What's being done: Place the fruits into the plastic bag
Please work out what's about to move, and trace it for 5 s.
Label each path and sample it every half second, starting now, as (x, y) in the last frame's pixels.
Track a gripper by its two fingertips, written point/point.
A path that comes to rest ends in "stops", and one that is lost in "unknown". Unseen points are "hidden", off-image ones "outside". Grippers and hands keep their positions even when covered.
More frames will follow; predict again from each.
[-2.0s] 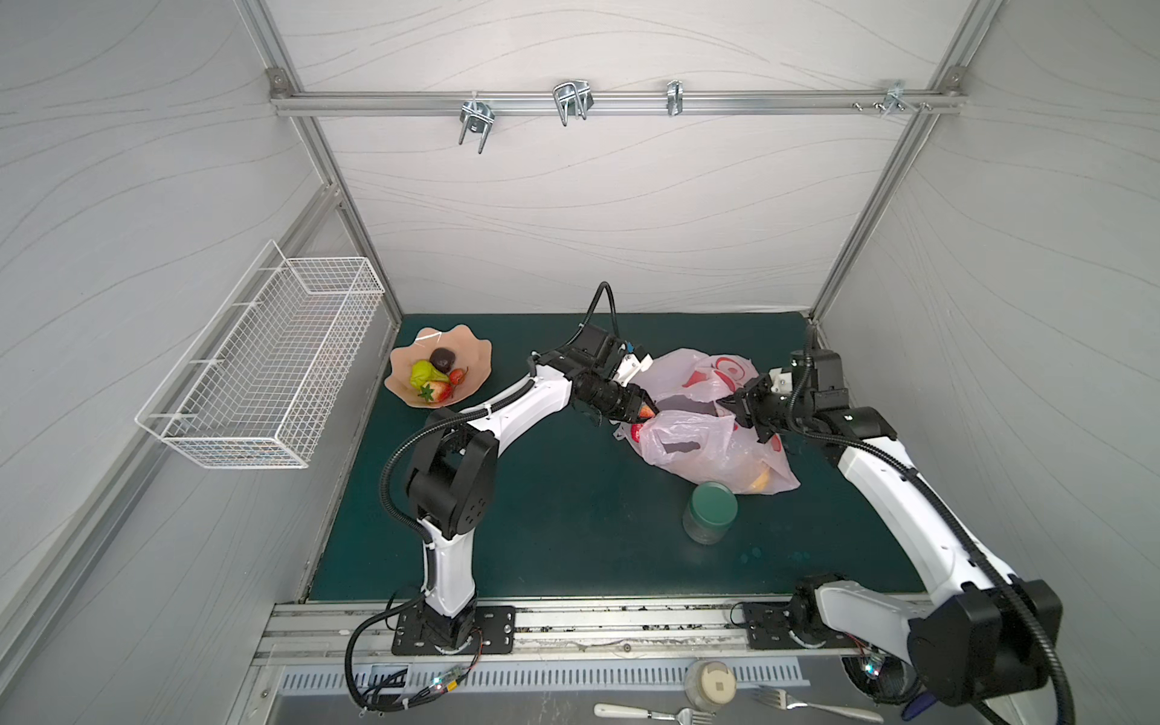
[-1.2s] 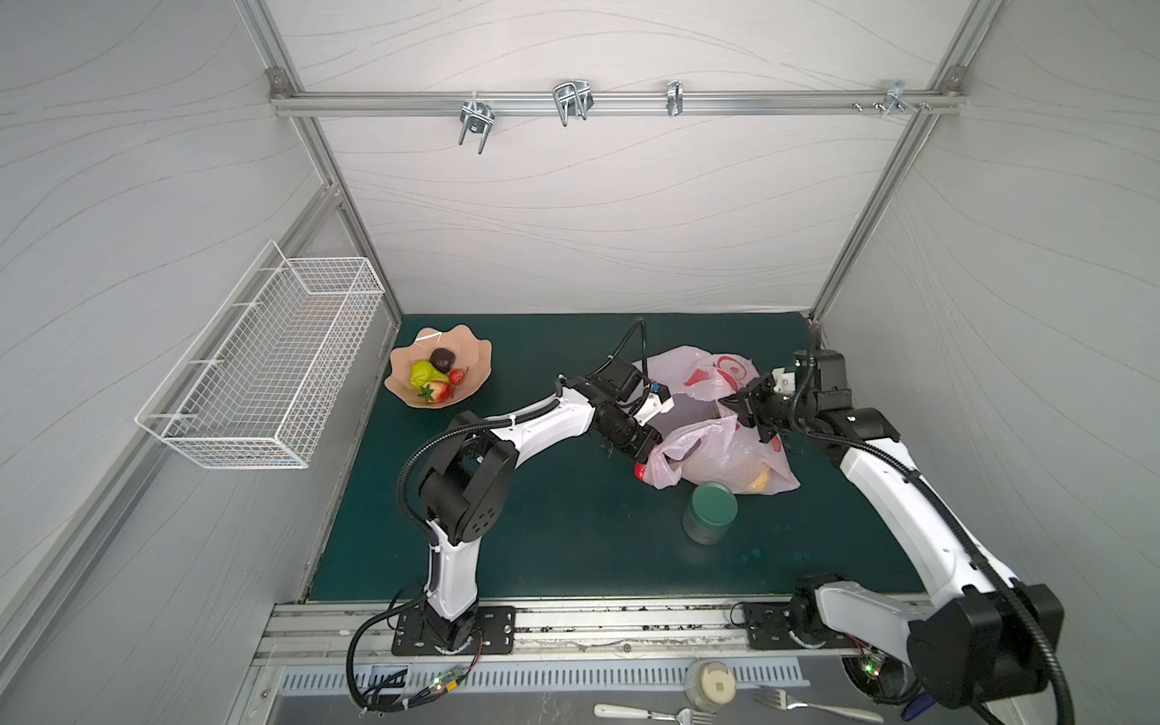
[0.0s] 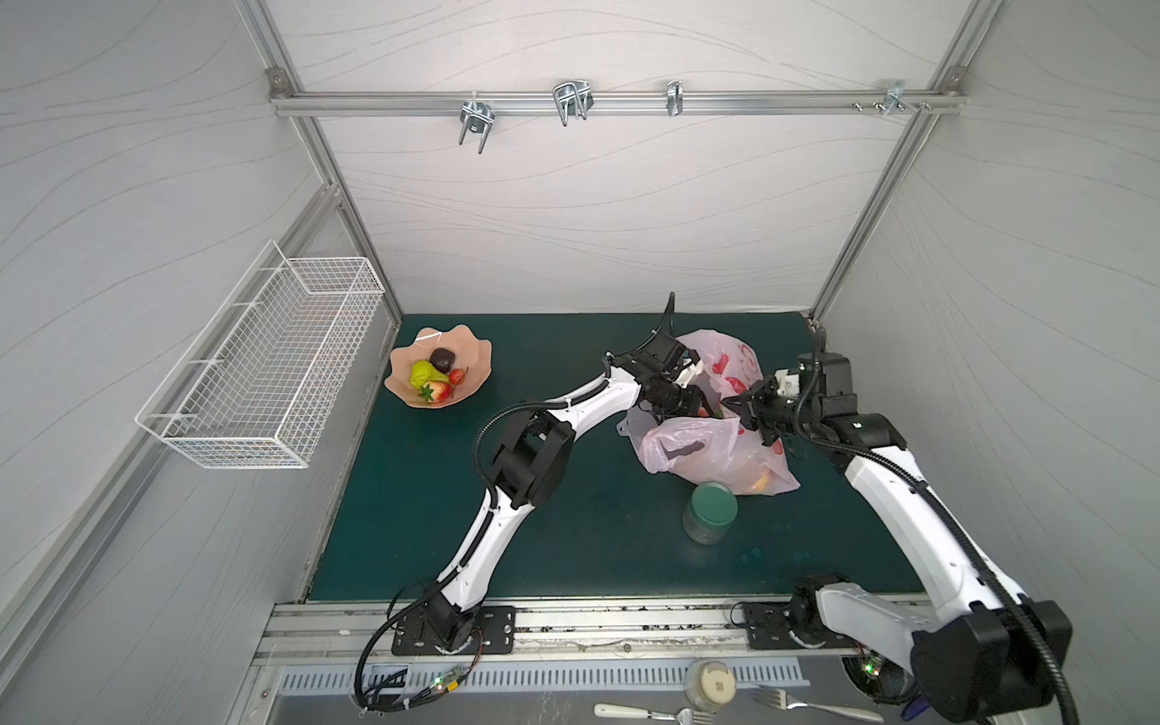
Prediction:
robot's left gripper: (699, 418)/(713, 419) (710, 415)/(728, 411) (689, 414)/(724, 408) (660, 413)/(696, 410) (608, 415)/(647, 416) (521, 396)/(562, 388) (467, 393)/(508, 385) (442, 382)/(479, 377) (424, 382)/(460, 379) (429, 392)/(462, 389) (436, 392)/(460, 389)

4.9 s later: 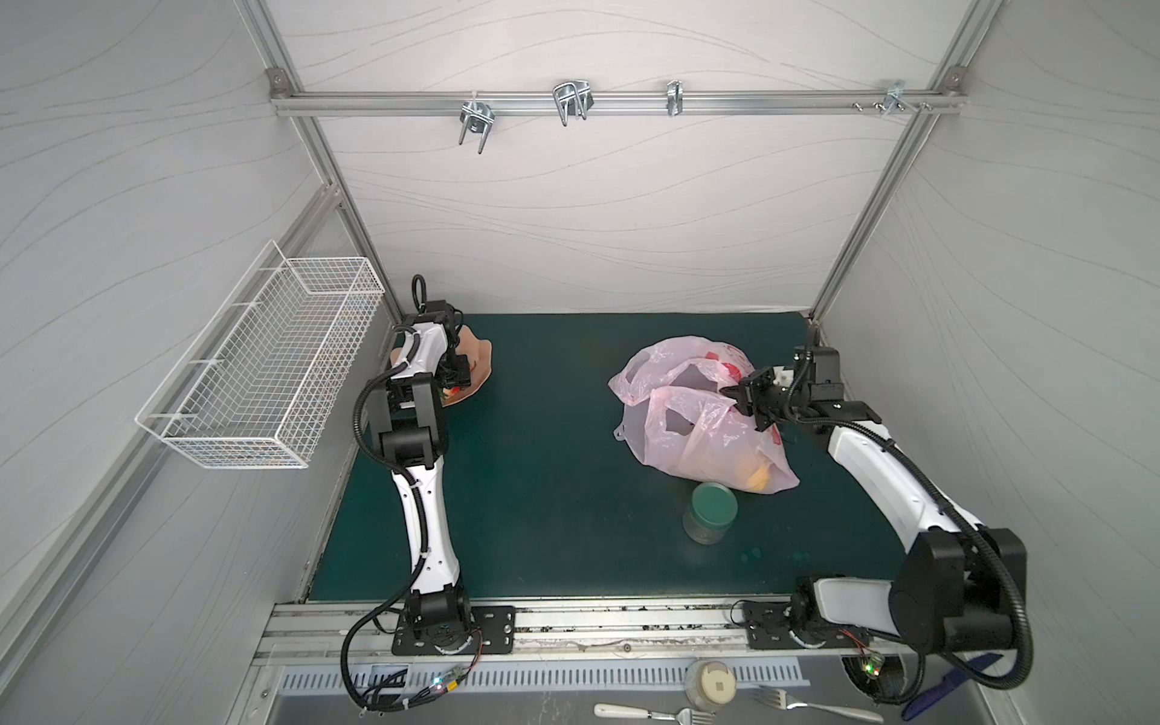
red strawberry: hidden hidden hidden (556, 357) (613, 376) hidden hidden hidden hidden hidden hidden
robot's left gripper: (435, 392)/(460, 389) (435, 386)/(459, 382) (446, 376)/(471, 371) (523, 364)/(547, 361) (600, 384)/(622, 389) (655, 382)/(676, 389) (660, 419)/(680, 428) (667, 432)/(686, 442) (680, 422)/(700, 432) (698, 414)/(718, 418) (704, 409)/(733, 410)

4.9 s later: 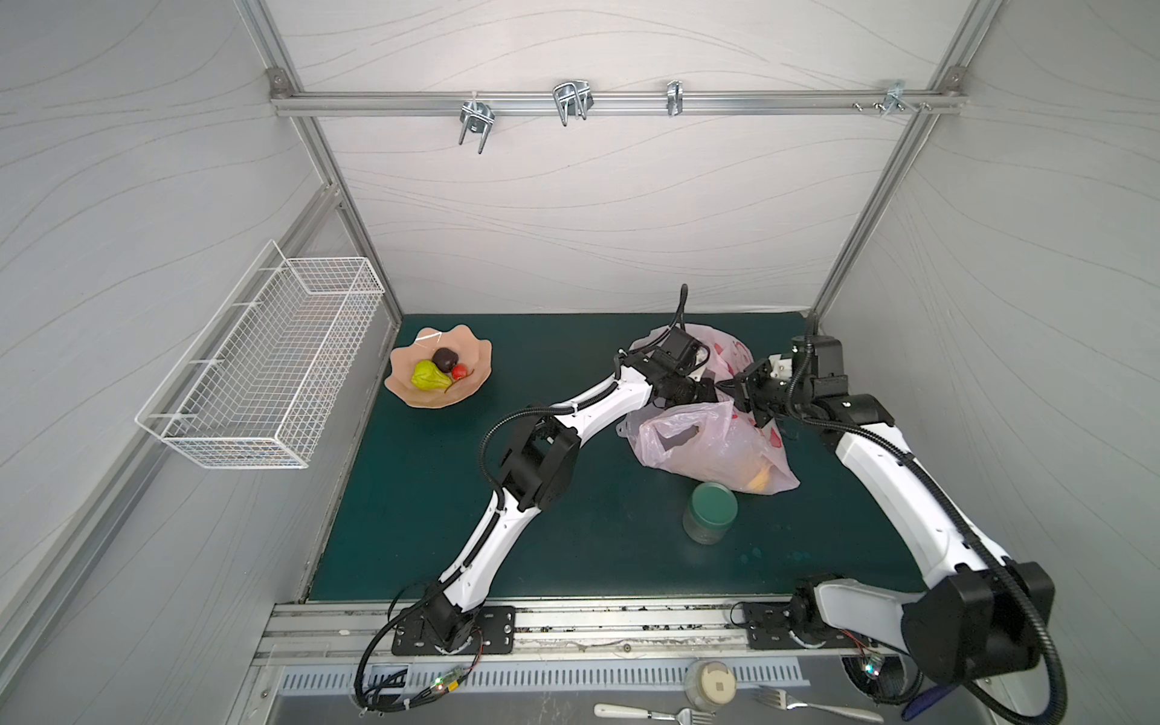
robot's left gripper: (705, 409)/(733, 410) (700, 411)/(732, 412) (685, 401)/(719, 404) (660, 413)/(693, 422) (634, 409)/(667, 418) (566, 398)/(602, 400) (488, 396)/(526, 389) (455, 384)/(492, 375) (435, 379)/(469, 369) (419, 382)/(450, 368) (415, 381)/(443, 361)

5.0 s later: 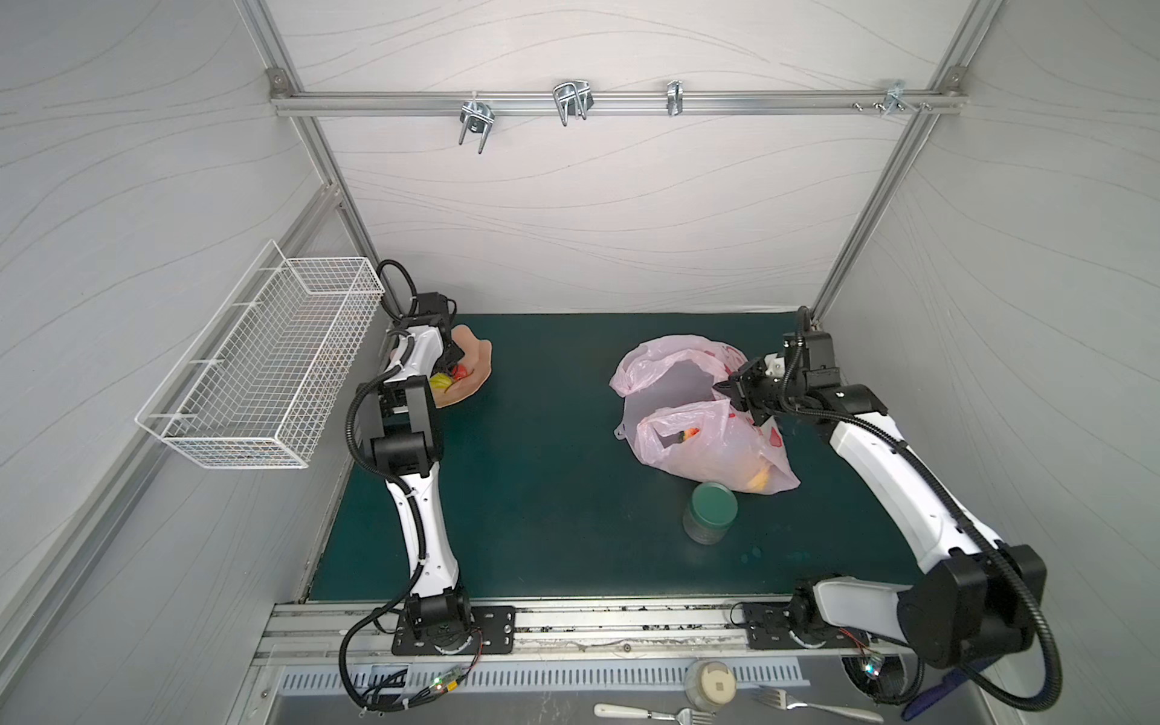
yellow-green pear: (433, 377) (436, 378) (439, 380) (442, 379) (451, 379) (453, 376) (464, 367) (491, 368) (535, 383) (583, 387) (617, 389)
robot's left gripper: (415, 381)/(443, 361) (412, 385)/(437, 362) (418, 392)/(440, 369) (424, 387)/(442, 369) (435, 383)/(453, 368) (437, 384)/(456, 369) (447, 367)/(465, 352) (467, 368)/(485, 353) (521, 385)/(542, 372) (575, 386)/(595, 375) (609, 384)/(630, 375)

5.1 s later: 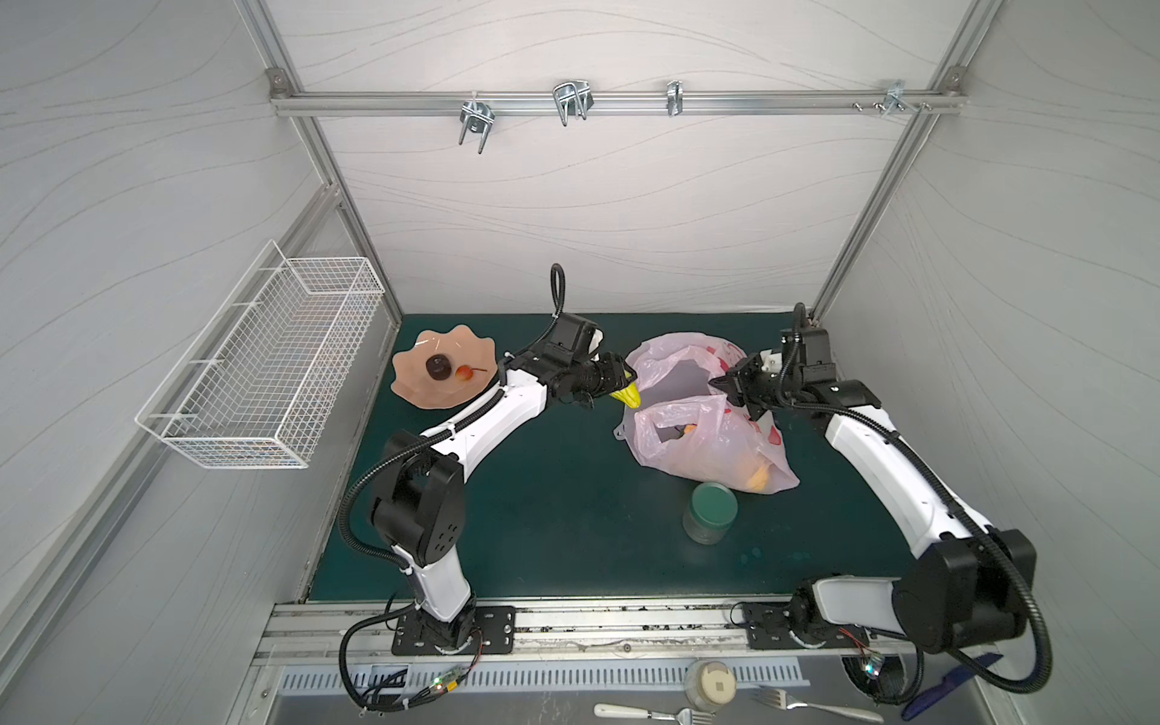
yellow-green pear: (623, 390) (652, 390) (675, 426) hidden hidden hidden hidden hidden hidden hidden hidden
robot's left gripper: (614, 386)/(635, 377) (642, 399)/(665, 396) (662, 429)/(686, 433) (669, 440)/(691, 448) (685, 425)/(707, 433) (697, 417)/(720, 422) (704, 420)/(732, 421) (704, 425)/(738, 426) (686, 412)/(720, 412) (644, 419)/(678, 424) (560, 393)/(596, 395)

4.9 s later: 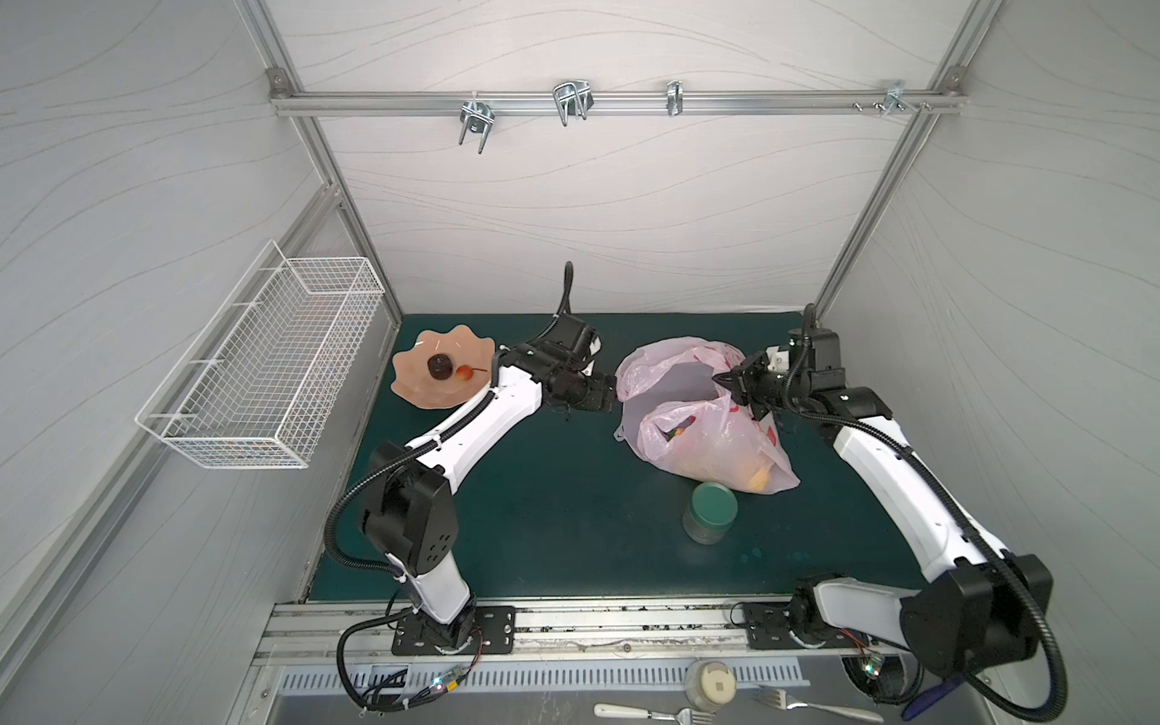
dark purple plum: (439, 366) (439, 366) hidden hidden hidden hidden hidden hidden hidden (500, 357) (549, 364)
robot's left gripper: (577, 397)/(613, 400) (512, 393)/(550, 390) (468, 392)/(504, 384) (441, 383)/(473, 374) (429, 377)/(458, 366) (423, 371)/(450, 359) (422, 374)/(445, 364) (428, 373)/(446, 365) (433, 370)/(452, 361) (479, 355)/(499, 347) (534, 351)/(551, 343)

